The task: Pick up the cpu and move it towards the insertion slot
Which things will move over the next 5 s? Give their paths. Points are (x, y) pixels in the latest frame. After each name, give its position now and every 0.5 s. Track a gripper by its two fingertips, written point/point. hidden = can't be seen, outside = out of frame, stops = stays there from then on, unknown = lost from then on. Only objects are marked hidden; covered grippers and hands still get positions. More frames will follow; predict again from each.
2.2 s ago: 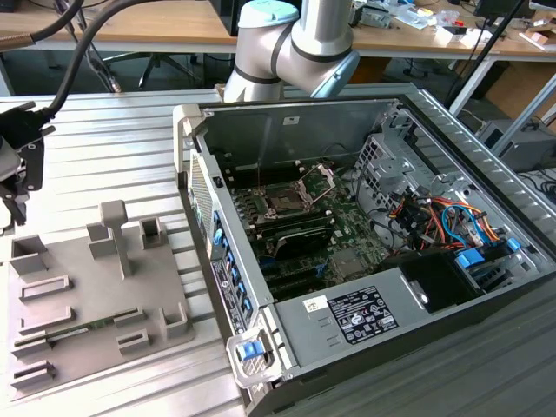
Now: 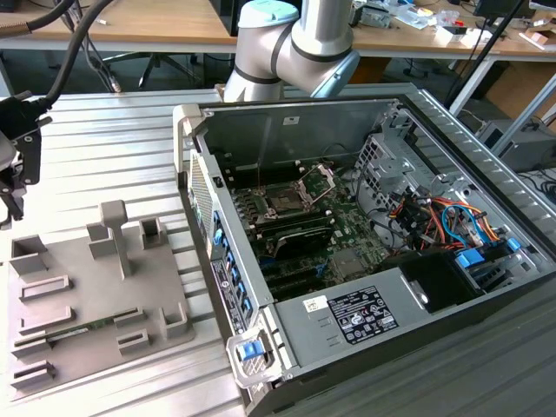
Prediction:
square silver CPU: (0, 212) (0, 211) (0, 209) (0, 208) (0, 207) (0, 205) (0, 203) (0, 200) (0, 198) (0, 193) (0, 190)
black two-finger gripper: (0, 232)/(18, 218) (0, 231)/(17, 217) (0, 229)/(17, 215) (0, 228)/(16, 214) (0, 227)/(15, 213) (0, 225)/(13, 211) (0, 223)/(12, 209) (0, 220)/(11, 207) (0, 217)/(9, 204) (0, 213)/(7, 200) (0, 210)/(12, 197)

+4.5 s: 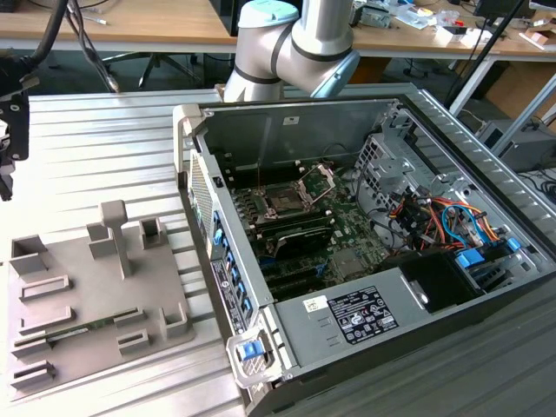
square silver CPU: (0, 193) (0, 190) (0, 187) (0, 187) (0, 186) (0, 185) (0, 185) (0, 184) (2, 184) (5, 183) (8, 183)
black two-finger gripper: (0, 213)/(7, 200) (0, 210)/(12, 197) (0, 207)/(17, 194) (0, 207)/(22, 194) (0, 206)/(26, 193) (0, 205)/(30, 192) (0, 205)/(34, 192) (0, 204)/(36, 192) (0, 204)/(39, 191) (0, 203)/(43, 191) (0, 203)/(45, 190)

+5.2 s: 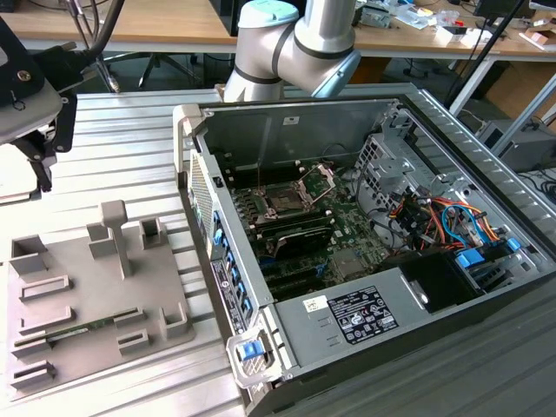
square silver CPU: (9, 183) (12, 183) (15, 182) (18, 182) (21, 182) (24, 182) (28, 181) (31, 180) (35, 180) (39, 180) (42, 180)
black two-finger gripper: (0, 203)/(46, 190) (0, 202)/(48, 190) (0, 202)/(51, 190) (0, 202)/(55, 190) (0, 201)/(57, 189) (0, 201)/(60, 189) (0, 200)/(63, 188) (0, 200)/(66, 188) (1, 200)/(70, 188) (4, 199)/(73, 187) (8, 199)/(77, 187)

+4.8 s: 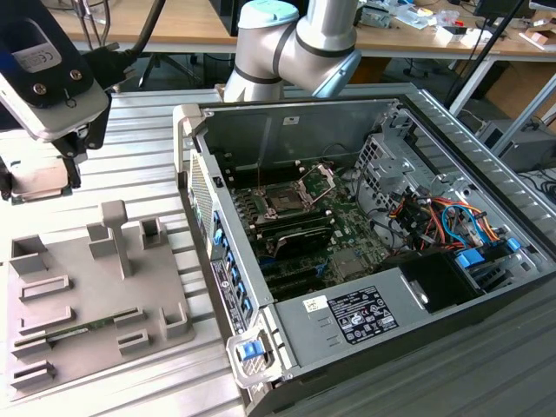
square silver CPU: (41, 180) (44, 179) (46, 179) (49, 178) (52, 178) (54, 178) (56, 178) (58, 178) (60, 177) (63, 177) (65, 176)
black two-finger gripper: (6, 199)/(76, 187) (10, 198)/(79, 186) (13, 198)/(81, 186) (16, 197)/(83, 186) (19, 197)/(86, 185) (21, 197)/(88, 185) (23, 197)/(90, 185) (25, 196)/(92, 185) (27, 196)/(94, 184) (30, 195)/(96, 184) (32, 195)/(98, 183)

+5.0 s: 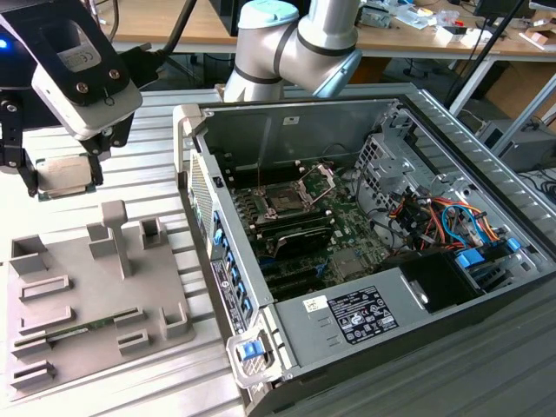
square silver CPU: (65, 176) (67, 176) (69, 176) (71, 176) (72, 176) (74, 176) (75, 175) (77, 175) (79, 175) (81, 175) (85, 174)
black two-finger gripper: (32, 195)/(98, 183) (35, 195)/(100, 183) (37, 195)/(102, 183) (39, 194)/(104, 183) (41, 194)/(105, 183) (42, 194)/(107, 183) (44, 194)/(108, 182) (46, 193)/(110, 182) (48, 193)/(111, 182) (50, 193)/(113, 182) (54, 192)/(117, 181)

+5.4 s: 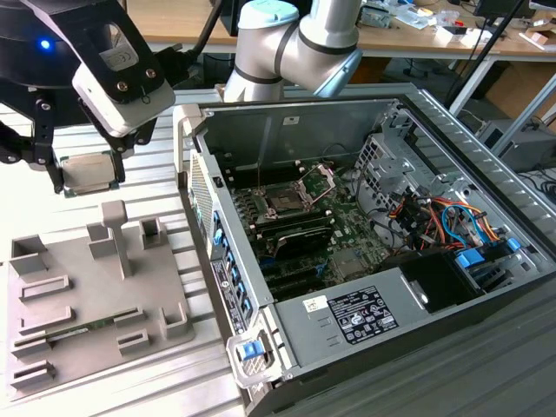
square silver CPU: (89, 174) (95, 173) (100, 172) (105, 171) (110, 171) (115, 170) (121, 170) (126, 169) (133, 168) (139, 168) (146, 167)
black two-finger gripper: (58, 192)/(121, 181) (65, 191)/(126, 180) (71, 191)/(131, 180) (76, 190)/(136, 179) (81, 189)/(140, 178) (86, 189)/(145, 177) (92, 188)/(150, 177) (98, 187)/(156, 176) (104, 186)/(161, 175) (111, 185)/(167, 175) (118, 184)/(174, 174)

